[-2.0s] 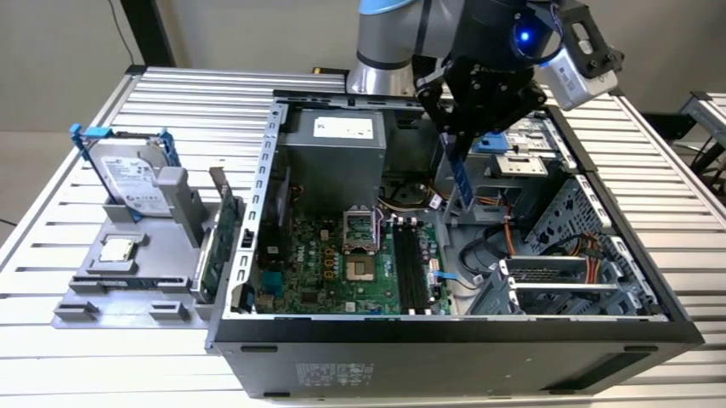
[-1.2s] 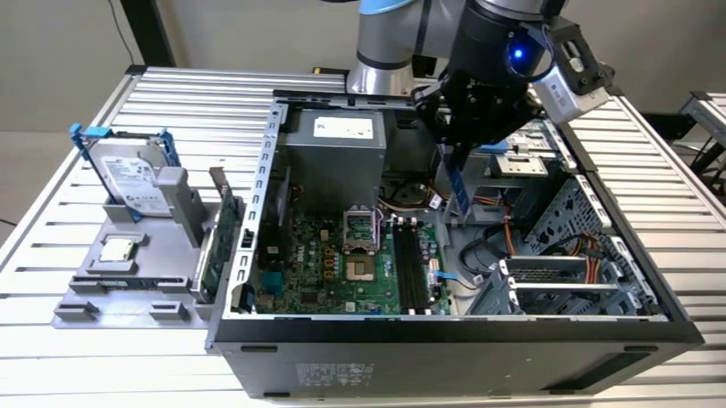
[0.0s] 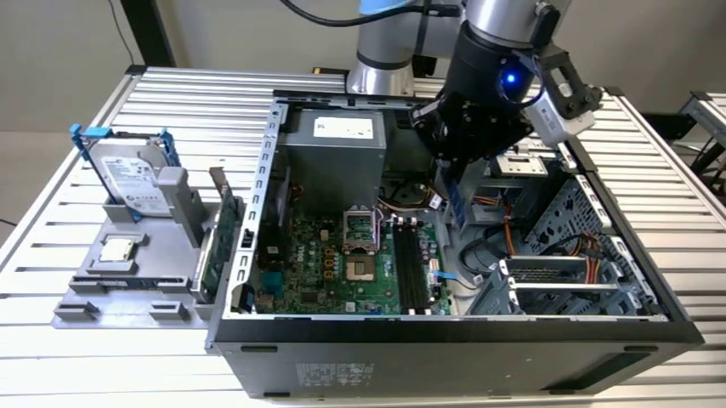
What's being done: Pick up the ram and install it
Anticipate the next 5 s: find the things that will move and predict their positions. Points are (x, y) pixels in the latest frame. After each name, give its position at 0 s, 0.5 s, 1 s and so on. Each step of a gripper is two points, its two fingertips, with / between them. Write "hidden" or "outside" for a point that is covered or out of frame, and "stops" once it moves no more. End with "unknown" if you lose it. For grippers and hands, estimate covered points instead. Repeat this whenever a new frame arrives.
blue RAM stick: (451, 194) (450, 199) (449, 205) (447, 211) (445, 216) (443, 221) (441, 225) (440, 229) (438, 234) (437, 238) (435, 243)
gripper: (449, 179)/(449, 179) (448, 184)/(448, 184) (448, 188)/(448, 188) (447, 193)/(447, 193) (444, 198)/(444, 198) (442, 203)/(442, 203) (439, 207)/(439, 207) (441, 210)/(441, 210) (440, 215)/(440, 215) (439, 218)/(439, 218) (439, 225)/(439, 225)

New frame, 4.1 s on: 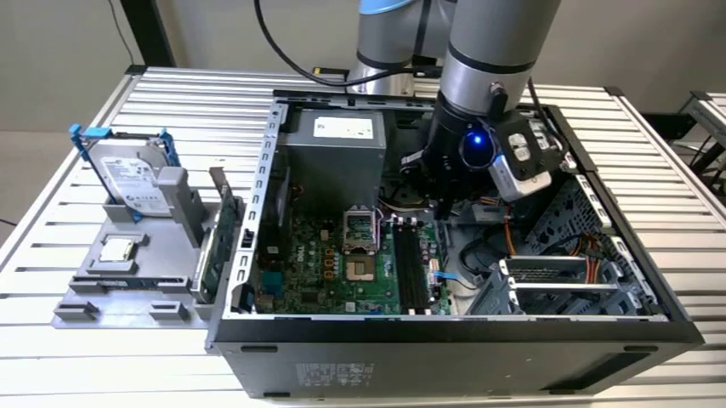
blue RAM stick: (438, 235) (436, 239) (435, 244) (434, 249) (432, 254) (431, 257) (430, 260) (429, 262) stops
gripper: (440, 215)/(440, 215) (440, 221)/(440, 221) (438, 225)/(438, 225) (437, 229)/(437, 229) (432, 235)/(432, 235) (431, 241)/(431, 241) (430, 244)/(430, 244) (426, 246)/(426, 246) (424, 247)/(424, 247) stops

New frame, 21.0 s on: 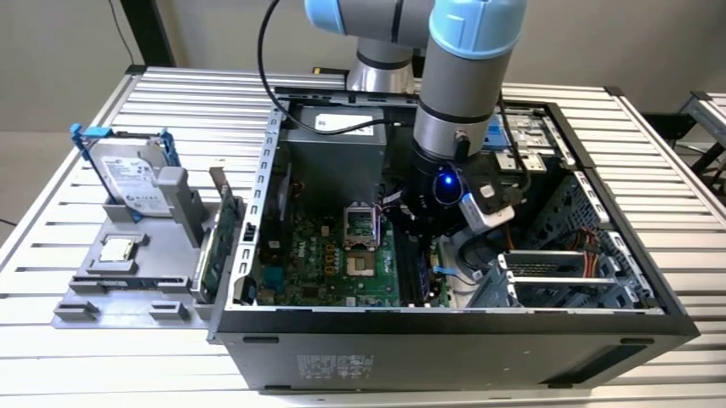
gripper: (420, 251)/(420, 251) (451, 246)/(391, 244) (455, 239)/(393, 237) (459, 229)/(396, 227) (426, 233)/(426, 233) (426, 233)/(426, 233) (426, 233)/(426, 233) (426, 231)/(426, 231) (424, 222)/(424, 222) stops

